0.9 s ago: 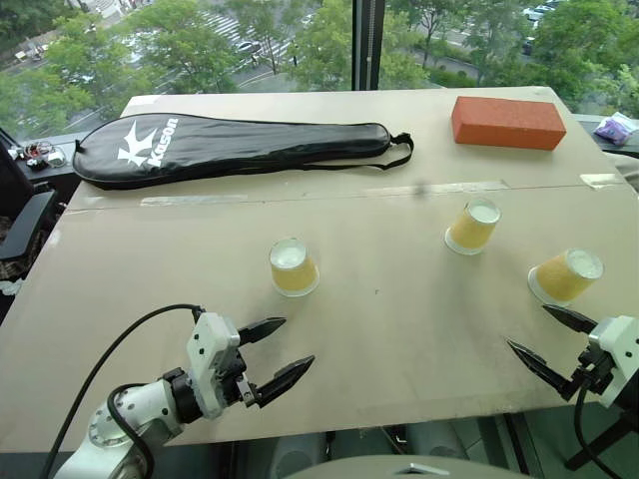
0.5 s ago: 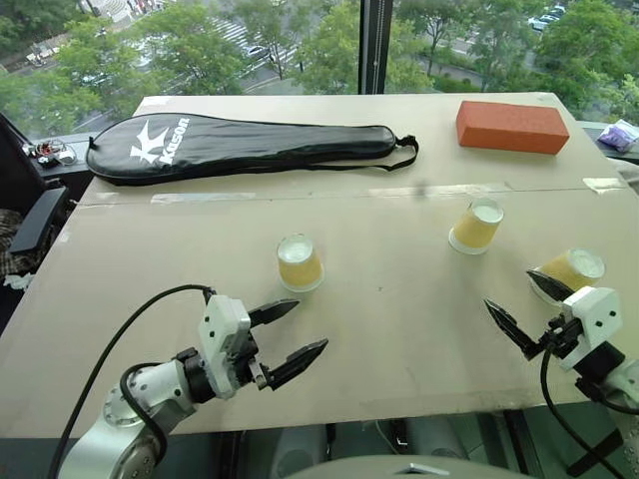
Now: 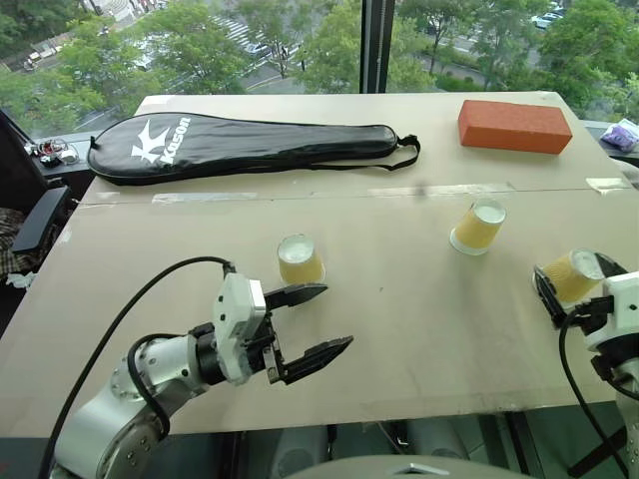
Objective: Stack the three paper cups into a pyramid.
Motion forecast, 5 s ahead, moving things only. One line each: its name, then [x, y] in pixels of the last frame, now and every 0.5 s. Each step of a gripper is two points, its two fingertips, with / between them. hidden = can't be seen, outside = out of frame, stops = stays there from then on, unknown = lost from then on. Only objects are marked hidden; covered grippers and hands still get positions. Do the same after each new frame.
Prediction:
yellow paper cup: [566, 277] [565, 275] [471, 251] [377, 228] [369, 228] stops
yellow paper cup: [473, 227] [473, 227] [473, 227] [473, 227] [473, 227] [473, 227] [472, 223] [461, 219] [411, 229] stops
left gripper: [329, 286]/[353, 337] [334, 295]/[355, 350] [298, 303]/[324, 351] [262, 311]/[293, 352] [258, 298]/[291, 340] [268, 290]/[297, 335] [271, 289]/[299, 335] [274, 287]/[303, 333] [272, 294]/[305, 338] [271, 297]/[305, 342] [265, 284]/[299, 323]
right gripper: [534, 266]/[595, 252] [551, 256]/[608, 258] [458, 241]/[496, 229] [364, 225]/[384, 200] [404, 185]/[435, 146] [449, 196]/[488, 170] [457, 210]/[496, 193] [446, 216]/[478, 198] [396, 230]/[425, 206] [396, 230]/[424, 206] [406, 243]/[431, 211]

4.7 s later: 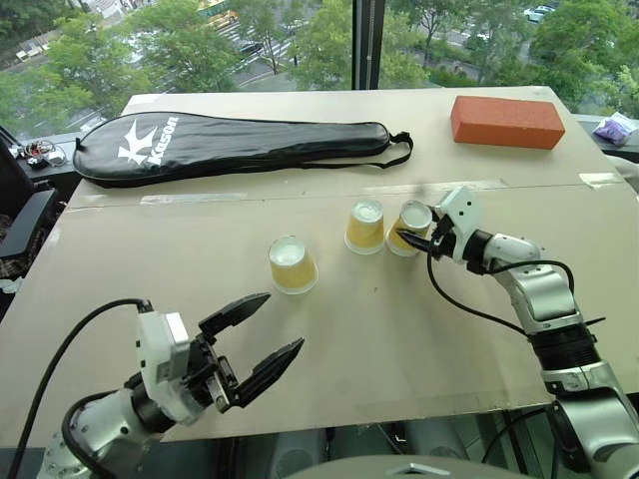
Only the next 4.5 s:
yellow paper cup: [294, 266] [294, 266] [294, 266] [317, 238] [355, 191] [395, 180] [406, 188] stops
left gripper: [271, 293]/[305, 338] [261, 278]/[295, 313] [252, 263]/[285, 288] [292, 232]/[318, 254] [339, 189]/[359, 206] [383, 178]/[400, 192] [396, 182]/[410, 199] [390, 180]/[407, 203] [349, 193]/[372, 219] [309, 256]/[332, 286]
right gripper: [395, 231]/[423, 206] [413, 251]/[436, 215] [431, 272]/[448, 225] [439, 302]/[454, 250] [443, 307]/[466, 260] [448, 308]/[477, 265] [454, 308]/[487, 266] [472, 301]/[508, 260] [470, 299]/[503, 258] [459, 306]/[486, 265]

